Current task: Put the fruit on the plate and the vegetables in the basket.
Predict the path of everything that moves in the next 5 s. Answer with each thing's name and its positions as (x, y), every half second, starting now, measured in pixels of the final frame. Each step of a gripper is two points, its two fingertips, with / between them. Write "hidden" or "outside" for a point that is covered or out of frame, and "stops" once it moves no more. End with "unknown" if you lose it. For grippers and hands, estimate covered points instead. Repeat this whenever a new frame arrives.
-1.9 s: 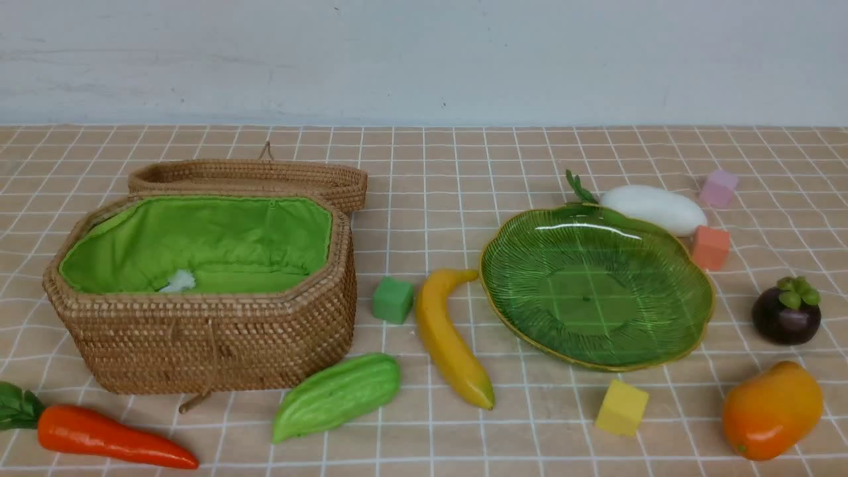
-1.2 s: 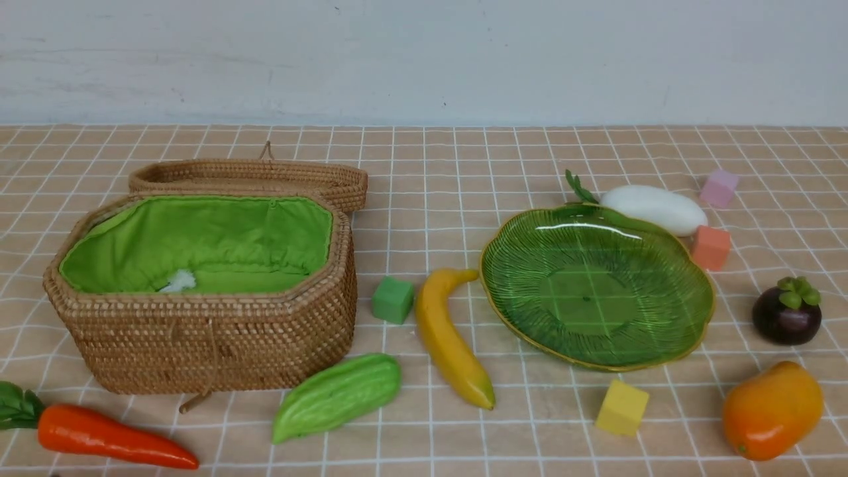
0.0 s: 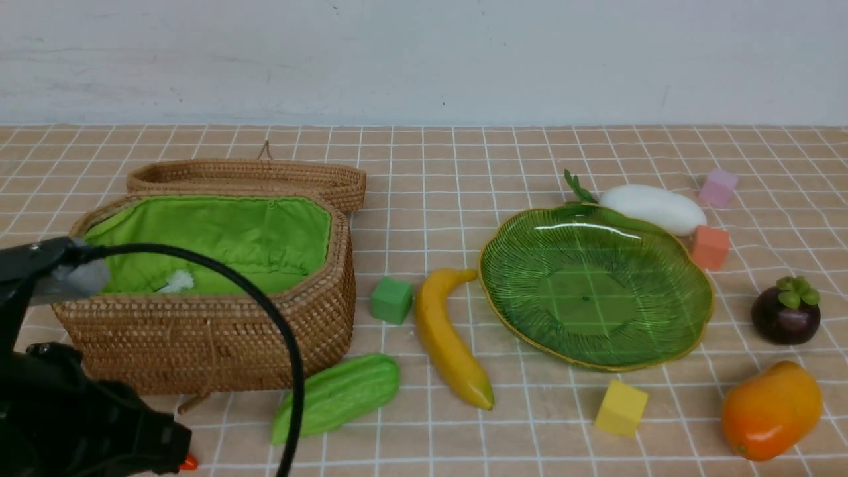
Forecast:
orange carrot: (95, 432) (95, 432) (95, 432) (95, 432) (95, 432) (86, 452) (88, 328) (126, 207) (195, 251) (236, 277) hidden
robot's left gripper: (180, 445)/(180, 445) (208, 453)/(208, 453) outside (92, 463)/outside (114, 428)/outside (126, 436)/outside (91, 438)/(87, 474) (185, 162)/(198, 194) (220, 166)/(241, 220) (344, 285)/(344, 285) (368, 375)/(398, 427)

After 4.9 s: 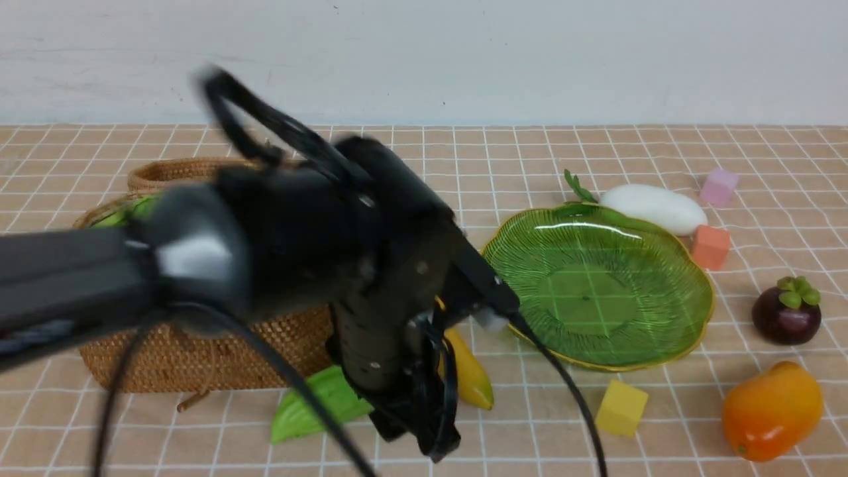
green bitter gourd: (337, 396) (337, 396) (337, 397) (334, 407) (318, 387) (156, 196) (225, 264) (252, 291) (252, 291) hidden (252, 291)
yellow banana: (449, 337) (449, 337) (449, 337) (449, 337) (449, 337) (449, 337) (449, 337) (449, 337) (454, 335) (461, 327) (484, 237)
green leaf-shaped plate: (596, 286) (596, 286) (596, 286) (596, 286) (596, 286) (596, 286) (596, 286) (596, 286) (598, 286) (617, 291) (632, 298)
robot's left gripper: (374, 383)/(401, 422) (364, 355)/(394, 415) (377, 348)/(399, 408) (373, 373)/(391, 418) (380, 343)/(402, 394) (224, 165)/(232, 214) (209, 162)/(233, 233) (436, 316)/(440, 317) (427, 350)/(489, 364) (433, 352)/(462, 358) (408, 272)/(439, 278)

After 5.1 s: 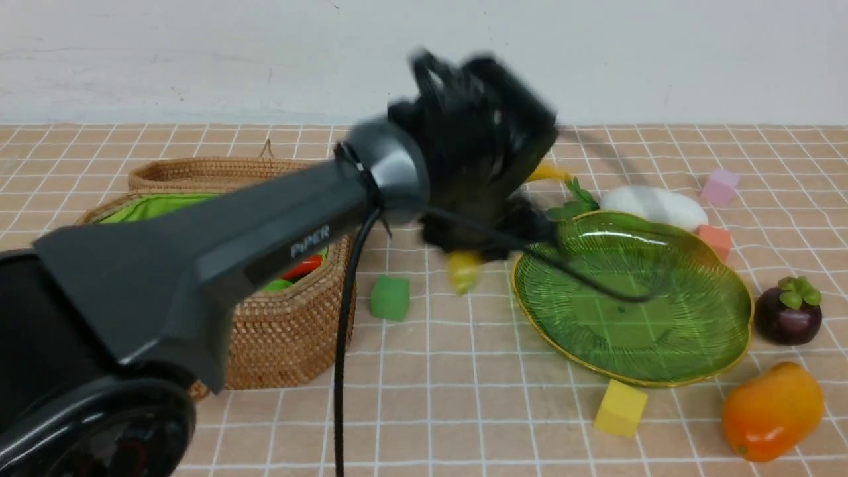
yellow banana: (490, 216) (632, 269) (622, 268) (612, 267) stops
orange mango: (772, 411) (772, 411) (772, 411) (772, 411) (776, 413) (792, 425) (777, 400) (654, 290) (662, 302) (669, 307) (649, 313)
purple mangosteen: (787, 313) (787, 313) (787, 313) (787, 313) (787, 313) (787, 313) (787, 313) (787, 313) (787, 313) (789, 304) (745, 256)
robot's left gripper: (456, 247)/(489, 254) (583, 292)/(618, 306) (522, 277)/(569, 294) (500, 134)/(500, 134) (296, 348)/(296, 348) (267, 354)/(267, 354) (242, 350)/(242, 350) (230, 334)/(230, 334) (233, 326)/(233, 326) (232, 324)/(232, 324) (224, 317)/(224, 317)
robot's right gripper: outside outside outside (824, 344)/outside (801, 371)/outside (748, 400)/(815, 440) (748, 356)/(809, 382) (599, 272)/(652, 276) (775, 256)/(838, 263) (751, 317)/(819, 333) (774, 294)/(836, 304)

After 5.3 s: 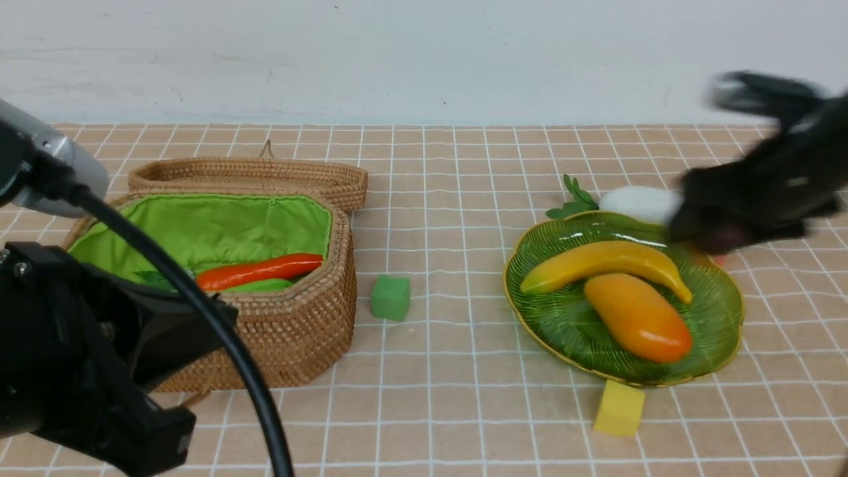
purple mangosteen: (718, 227) (586, 294) (568, 309) stops
white radish with leaves: (643, 209) (643, 209) (643, 209) (643, 209) (638, 199) (641, 178) (509, 93) (365, 116) (274, 236) stops
robot's left gripper: (222, 321)/(222, 321) (219, 328)/(219, 328) (220, 329)/(220, 329) (221, 330)/(221, 330) (221, 330)/(221, 330) (221, 330)/(221, 330) (32, 291)/(32, 291) outside outside (123, 426)/(123, 426) (161, 476)/(162, 476)
robot's right gripper: (670, 235)/(725, 240) (558, 294)/(610, 273) (675, 158)/(721, 140) (670, 200)/(701, 182) (648, 216)/(677, 198) (645, 214)/(668, 199) (590, 101)/(617, 92) (260, 226)/(287, 195) (284, 192)/(332, 149) (570, 204)/(571, 204) (737, 429)/(742, 426)

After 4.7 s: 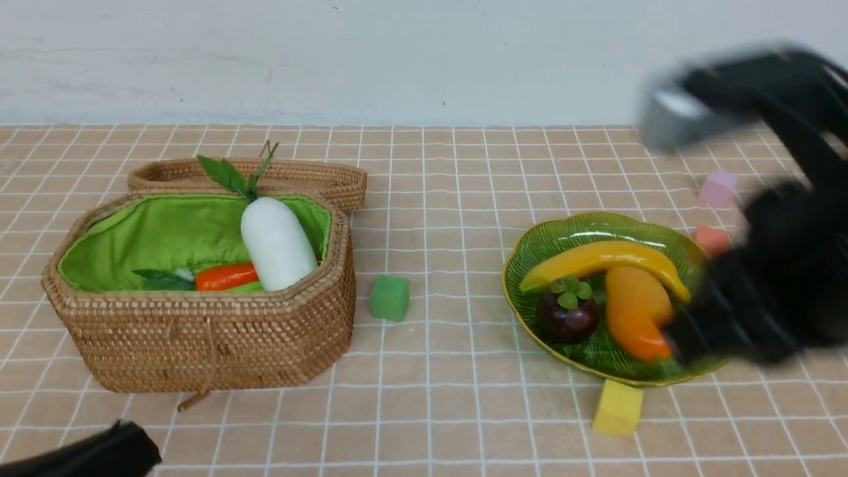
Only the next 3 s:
robot's left gripper: (145, 443)/(145, 444) outside outside outside outside (142, 475)/(144, 476) outside
robot's right gripper: (671, 334)/(674, 333) (739, 431)/(745, 428) outside outside stops

